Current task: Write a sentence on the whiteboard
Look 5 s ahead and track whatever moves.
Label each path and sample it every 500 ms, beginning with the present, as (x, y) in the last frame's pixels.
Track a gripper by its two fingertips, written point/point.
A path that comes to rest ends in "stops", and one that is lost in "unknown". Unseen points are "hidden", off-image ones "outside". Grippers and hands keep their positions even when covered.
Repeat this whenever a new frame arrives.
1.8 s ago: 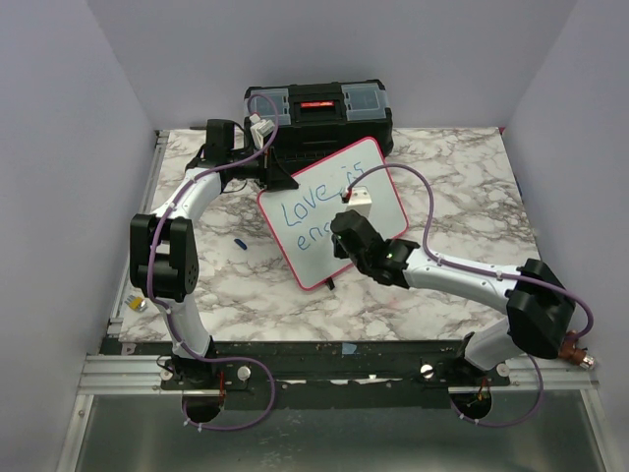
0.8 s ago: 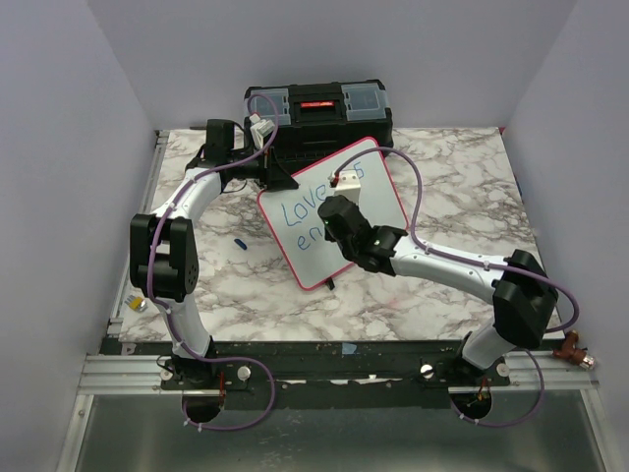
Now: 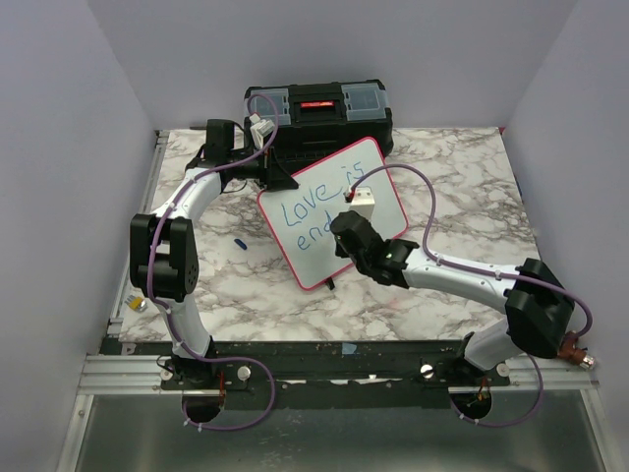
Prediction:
white marker pen: hidden hidden hidden (358, 234) (359, 233) (358, 231) (353, 223) (349, 217) (350, 219) (354, 229) (357, 234)
robot's right gripper: (339, 234)/(341, 234) (344, 233)/(346, 233) (350, 231)/(352, 231) (351, 230)/(353, 230) (352, 230)/(354, 230) (352, 231)/(355, 231) (346, 220)/(348, 220) (343, 214)/(346, 214) (344, 215)/(346, 215) (348, 225)/(350, 224) (353, 231)/(355, 231)

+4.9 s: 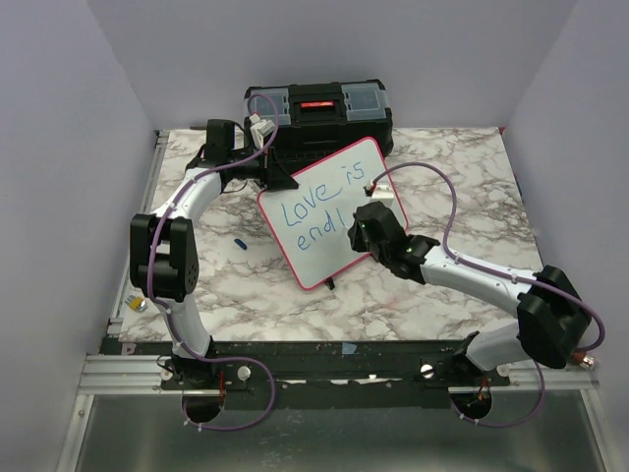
white marker pen: (357, 234) hidden hidden hidden hidden hidden hidden hidden (359, 220) (361, 226) hidden
robot's right gripper: (352, 231)/(354, 231) (357, 222)/(359, 222) (357, 213)/(360, 213) (356, 218)/(358, 218) (354, 220)/(356, 220) (359, 217)/(361, 217) (359, 215)/(361, 215) (354, 213)/(356, 213) (351, 216)/(353, 216) (355, 225)/(358, 225) (367, 227)/(369, 227)

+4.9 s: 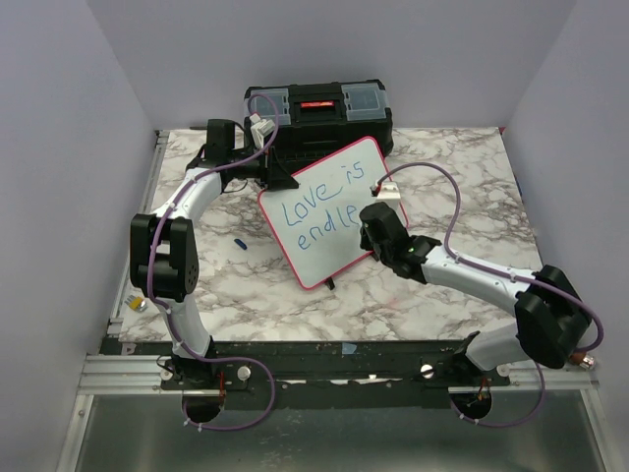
white marker pen: hidden hidden (381, 204) (380, 203) (378, 203) (376, 207) (375, 212) (378, 216) (383, 217) (382, 222) (374, 223)
robot's right gripper: (365, 228)/(367, 228) (373, 213)/(376, 213) (373, 201)/(376, 201) (372, 198)/(375, 198) (371, 200)/(373, 200) (368, 204)/(370, 204) (365, 211)/(367, 210) (371, 213)/(373, 213) (376, 217)/(378, 217) (373, 221)/(375, 221) (365, 222)/(367, 222)

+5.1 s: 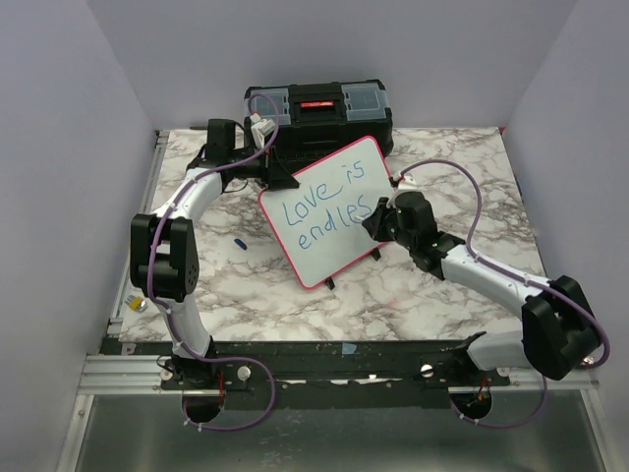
white marker pen: (372, 223) (389, 208) (391, 206) (391, 201) (389, 200) (386, 199) (385, 200) (387, 205) stops
robot's right gripper: (365, 221)/(367, 221) (385, 205)/(388, 205) (384, 202)/(386, 202) (386, 198)/(388, 199) (384, 198)/(386, 199) (376, 196)/(378, 196) (374, 199)/(376, 199) (379, 204)/(381, 204) (385, 210)/(387, 210) (383, 213)/(385, 213) (379, 209)/(381, 209)

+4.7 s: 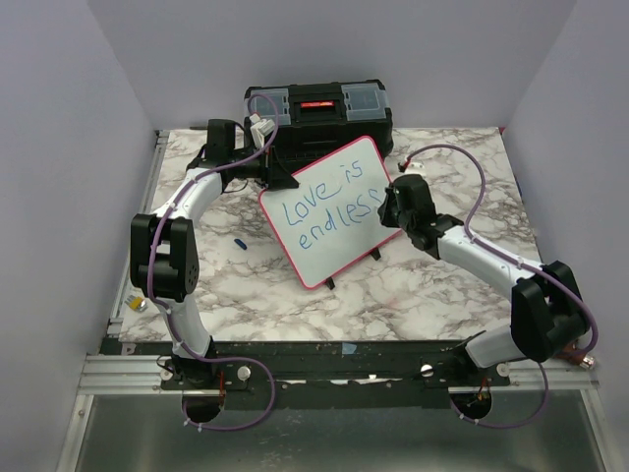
robot's left gripper: (298, 182)/(299, 183) (298, 182)/(299, 183) (298, 182)/(299, 182) (295, 179)/(298, 180) (291, 172)/(299, 176) (283, 168)/(294, 172) (248, 153)/(266, 153) (188, 190)/(220, 175) (203, 220)/(219, 200) (221, 244)/(233, 229) (231, 239)/(241, 227)

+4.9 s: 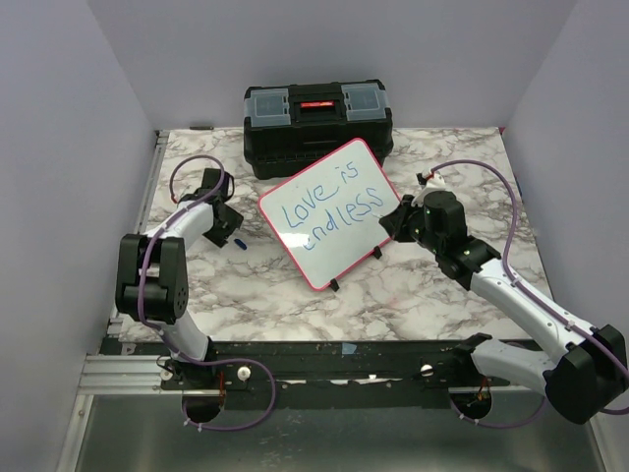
robot's left gripper: (227, 241)/(236, 228) (241, 243)/(250, 232) (208, 226)/(220, 218) (187, 232)/(214, 228) (201, 236)/(232, 241) (214, 243)/(246, 251) (200, 239)/(234, 235) (235, 241)/(263, 229) (248, 240)/(263, 233) (235, 243)/(251, 236) (227, 221)/(227, 221)

